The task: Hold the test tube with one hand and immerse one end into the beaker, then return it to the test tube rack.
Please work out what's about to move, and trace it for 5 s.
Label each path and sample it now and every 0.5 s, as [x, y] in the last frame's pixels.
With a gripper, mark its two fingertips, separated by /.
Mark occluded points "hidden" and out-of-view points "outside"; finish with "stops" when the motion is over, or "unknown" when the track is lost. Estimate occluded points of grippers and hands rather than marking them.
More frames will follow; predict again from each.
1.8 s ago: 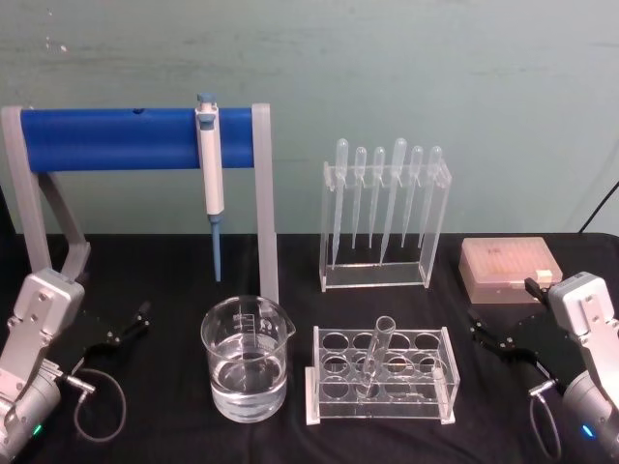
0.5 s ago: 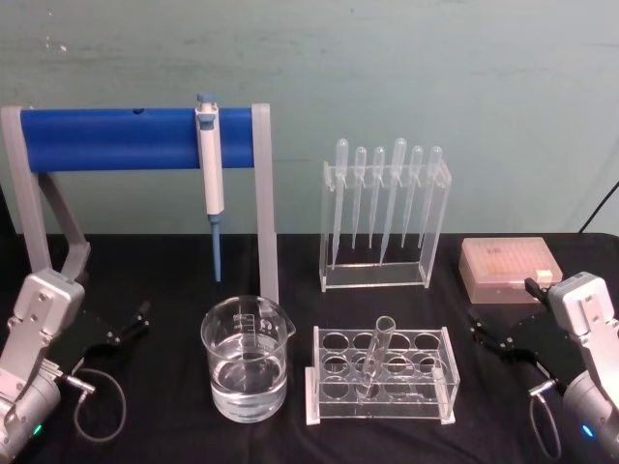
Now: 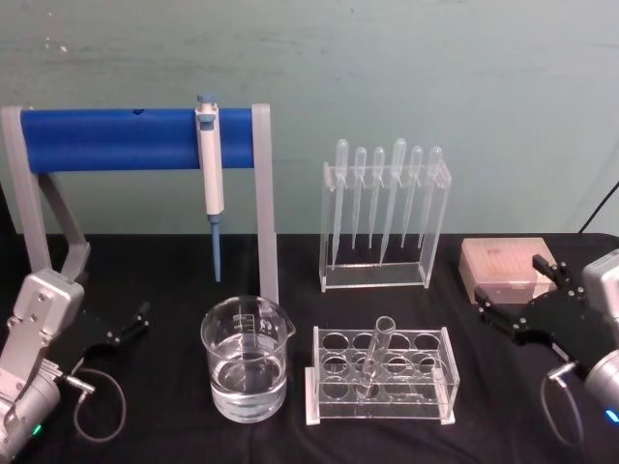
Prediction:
glass test tube: [375, 357] [375, 357] [375, 357] [375, 357] [375, 357] [375, 357] [374, 357] [380, 343] [382, 306] [378, 281] [360, 265]
robot's right gripper: [480, 294]/[535, 262] [462, 343]/[501, 291] [411, 405]/[432, 337] [368, 382]/[390, 317] [357, 374]/[379, 311] [359, 364]/[376, 317] [366, 349]/[373, 332] [373, 335]/[378, 321] [375, 290]/[382, 276] [373, 260]/[380, 247] [352, 240]/[359, 227]

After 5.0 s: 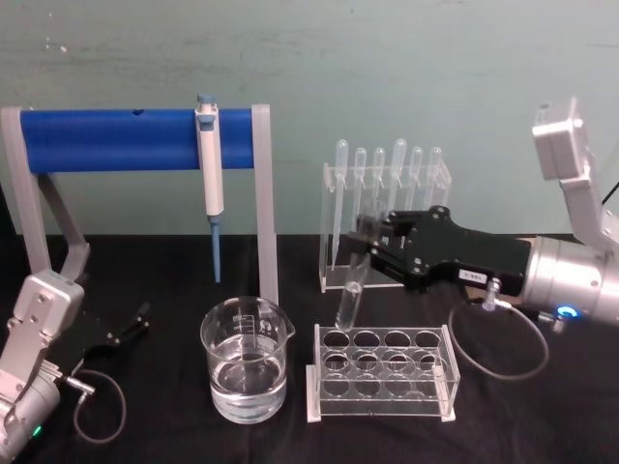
glass test tube: [360, 265] [298, 243] [274, 264] [250, 286] [247, 302] [249, 310] [250, 315] stops
robot's right gripper: [352, 240]/[359, 227] [285, 215]/[292, 201] [244, 243]/[249, 229] [237, 265]/[243, 252] [233, 284]/[239, 271] [237, 291]/[243, 278] [239, 298]/[245, 285] stops

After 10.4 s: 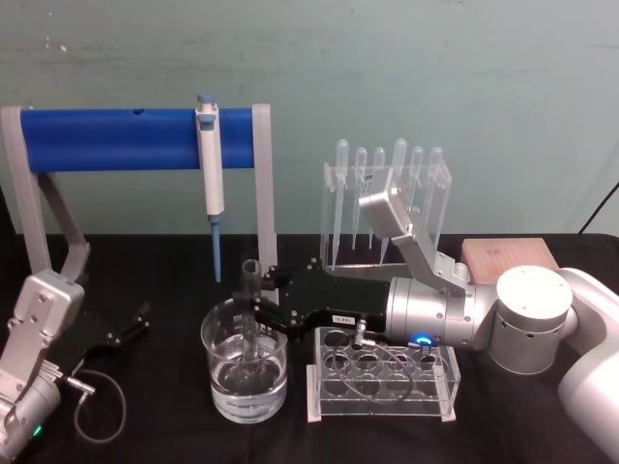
glass test tube: [251, 316] [251, 316] [251, 316] [251, 316] [251, 316] [251, 316] [251, 316] [251, 316] [250, 313] [249, 305] [249, 297]
robot's right gripper: [239, 298]/[245, 285] [239, 298]/[245, 285] [239, 298]/[245, 285] [239, 298]/[245, 285] [239, 298]/[245, 285] [239, 298]/[245, 285] [239, 298]/[245, 285] [239, 298]/[245, 285] [239, 298]/[245, 285] [235, 297]/[241, 283] [236, 277]/[242, 263]

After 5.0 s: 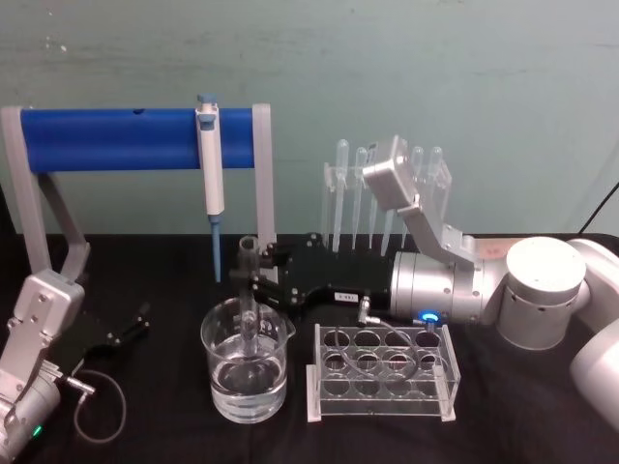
glass test tube: [249, 297] [254, 264] [272, 243] [311, 261] [359, 282] [382, 295] [385, 308] [383, 323] [381, 335] [381, 339] [381, 344]
robot's right gripper: [236, 277]/[242, 263] [242, 239]/[248, 225] [259, 215]/[265, 201] [300, 238]/[306, 223] [357, 263]/[363, 248] [377, 274]/[384, 260] [378, 286]/[385, 273] [375, 305]/[381, 292] [372, 324]/[378, 311] stops

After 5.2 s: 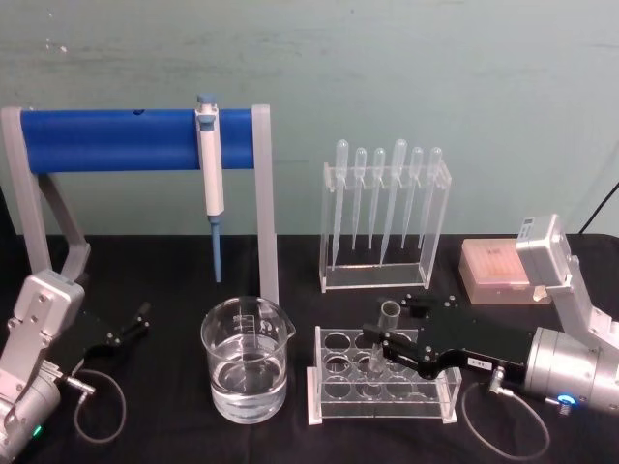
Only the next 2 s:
glass test tube: [381, 345] [375, 353] stops
robot's right gripper: [369, 330]/[380, 309] [362, 342]/[386, 297] [350, 323]/[379, 265] [416, 262]/[468, 225] [488, 293]/[551, 277]

